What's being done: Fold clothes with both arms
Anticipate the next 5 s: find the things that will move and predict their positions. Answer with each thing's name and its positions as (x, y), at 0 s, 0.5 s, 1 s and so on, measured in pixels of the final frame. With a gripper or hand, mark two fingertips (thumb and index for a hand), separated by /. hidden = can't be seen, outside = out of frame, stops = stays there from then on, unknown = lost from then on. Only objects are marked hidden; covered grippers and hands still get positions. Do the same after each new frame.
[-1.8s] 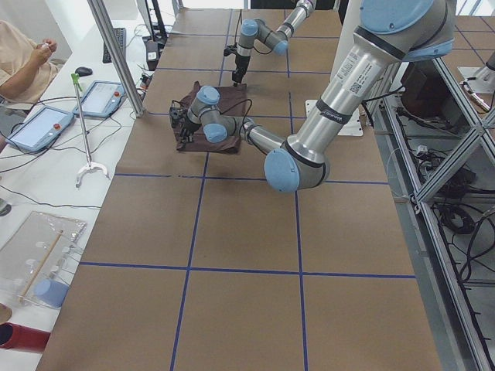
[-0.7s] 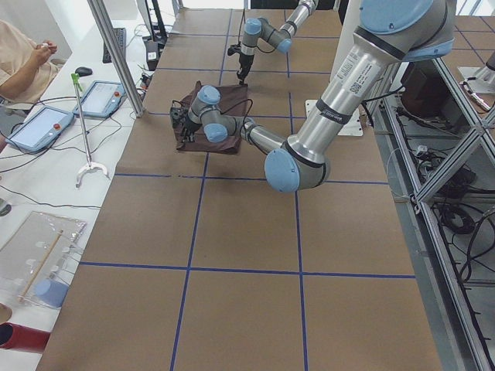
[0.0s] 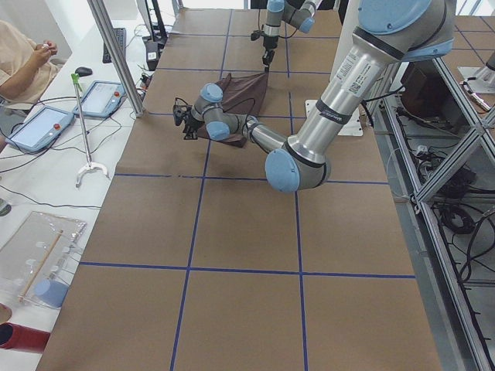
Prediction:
dark brown T-shirt: (235, 107) (251, 104) (252, 104) (251, 104) (250, 105) (248, 108) (240, 112) (227, 118) (218, 121) stops
hand on the left: (43, 46)/(50, 49) (38, 46)/(45, 49) (35, 47)/(43, 49) (33, 47)/(41, 50) (32, 47)/(40, 50) (32, 48)/(40, 51) (32, 48)/(41, 51) (40, 51)/(48, 54) (52, 59)/(60, 61) (56, 71)/(62, 69) outside
hand on the right: (49, 46)/(55, 52) (45, 45)/(49, 51) (42, 45)/(47, 52) (40, 45)/(45, 52) (39, 46)/(44, 53) (39, 46)/(44, 53) (40, 47)/(45, 54) (45, 49)/(51, 55) (58, 50)/(64, 54) (75, 48)/(80, 49) (72, 51)/(77, 51)
robot's left gripper: (186, 139)/(185, 132) (202, 132)/(200, 126) (230, 126)/(228, 120) (247, 133)/(244, 127) (250, 138)/(248, 133) (241, 133)/(241, 133) (212, 129)/(212, 129) (180, 121)/(180, 121) (171, 116)/(171, 116) (183, 116)/(180, 104) (197, 113)/(194, 95)
robot's right gripper: (271, 71)/(271, 71) (302, 74)/(303, 72) (289, 69)/(293, 65) (267, 61)/(273, 57) (265, 60)/(271, 57) (264, 61)/(270, 57) (264, 61)/(270, 58) (264, 62)/(270, 59) (261, 67)/(267, 64) (255, 83)/(261, 79) (258, 99)/(261, 91)

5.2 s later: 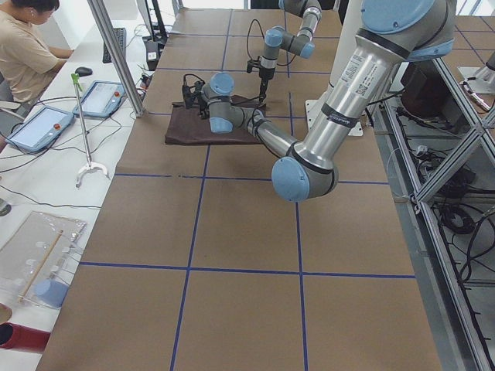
hand on the right: (71, 53)/(76, 52) (71, 52)/(76, 51) (71, 51)/(76, 50) (71, 51)/(77, 49) (72, 49)/(78, 47) (72, 47)/(79, 44) (74, 45)/(80, 42) (78, 41)/(83, 38) stops
robot's right gripper: (261, 102)/(262, 93) (265, 104)/(262, 94) (266, 107)/(262, 96) (262, 107)/(257, 96) (259, 97)/(253, 86) (257, 95)/(253, 85) (255, 97)/(260, 89) (259, 103)/(266, 99) (255, 104)/(263, 100) stops

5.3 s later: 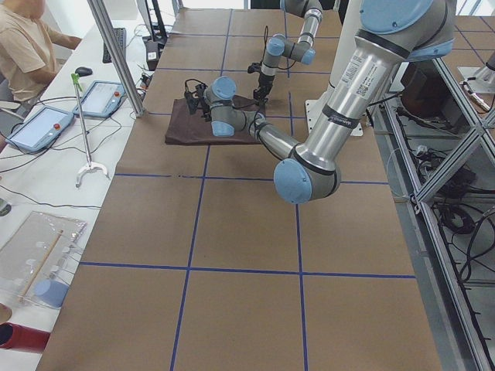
dark brown T-shirt: (217, 121) (217, 121) (217, 120) (220, 119) (220, 119) (220, 119) (221, 119) (222, 119) (229, 115) (238, 112) (236, 112)
hand on the right: (78, 41)/(84, 39) (79, 41)/(84, 39) (79, 40)/(84, 39) (79, 40)/(84, 39) (79, 40)/(84, 39) (79, 40)/(84, 39) (73, 46)/(79, 45) (67, 52)/(74, 50) (65, 56)/(72, 54) (65, 59)/(70, 58) (64, 60)/(69, 59)
robot's left gripper: (203, 116)/(197, 97) (204, 117)/(198, 98) (237, 122)/(230, 104) (263, 139)/(255, 123) (269, 144)/(262, 131) (269, 144)/(264, 137) (268, 144)/(266, 140) (268, 141)/(267, 140) (269, 130)/(269, 129) (284, 116)/(284, 116) (274, 111)/(273, 111)
robot's right gripper: (257, 105)/(261, 103) (259, 103)/(260, 103) (260, 99)/(261, 99) (261, 97)/(261, 97) (261, 97)/(261, 97) (261, 97)/(261, 97) (261, 96)/(262, 96) (261, 96)/(262, 96) (264, 92)/(265, 92) (282, 81)/(283, 81) (268, 78)/(268, 78)

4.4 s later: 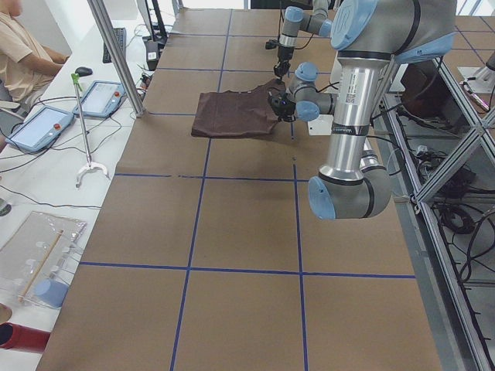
hand on the left: (60, 66)/(64, 66) outside outside outside outside (13, 105)/(17, 111) (4, 103)/(4, 109) outside outside outside (28, 107)/(30, 113)
hand on the right: (65, 59)/(70, 57) (64, 60)/(69, 59) (63, 61)/(68, 60) (62, 61)/(67, 61) (61, 62)/(66, 61) (58, 63)/(65, 63) (53, 64)/(60, 64) (47, 64)/(55, 64) (43, 64)/(51, 63) outside outside
robot's left gripper: (280, 120)/(279, 119) (281, 112)/(281, 111) (251, 110)/(250, 109) (230, 117)/(230, 117) (201, 121)/(200, 119) (192, 124)/(190, 109) (201, 143)/(205, 127) (174, 186)/(188, 169) (157, 243)/(169, 218) (174, 263)/(184, 236) (180, 264)/(191, 237)
robot's right gripper: (278, 84)/(279, 84) (275, 77)/(276, 77) (247, 79)/(248, 79) (235, 83)/(235, 83) (219, 88)/(221, 87) (204, 82)/(214, 78) (211, 69)/(218, 65) (214, 37)/(217, 30) (220, 17)/(221, 9) (226, 14)/(227, 6) (232, 16)/(233, 9)

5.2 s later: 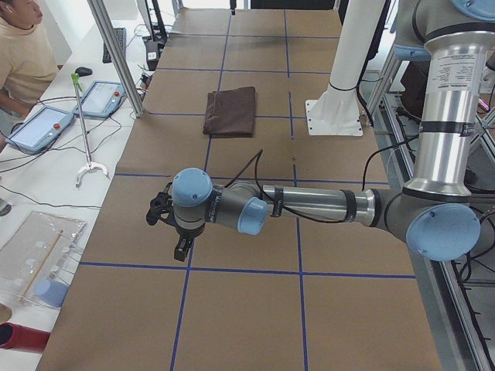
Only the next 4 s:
hand on the left: (28, 107)/(30, 113) (32, 100)/(36, 104) (35, 93)/(42, 95) (40, 86)/(48, 87) (47, 79)/(55, 81) (55, 72)/(62, 75) (53, 70)/(60, 74) (44, 74)/(51, 77) (44, 88)/(54, 87)
robot's left gripper: (185, 254)/(196, 228) (199, 255)/(210, 229) (200, 255)/(210, 228) (191, 264)/(203, 238) (188, 267)/(201, 242) (192, 266)/(204, 240) stops

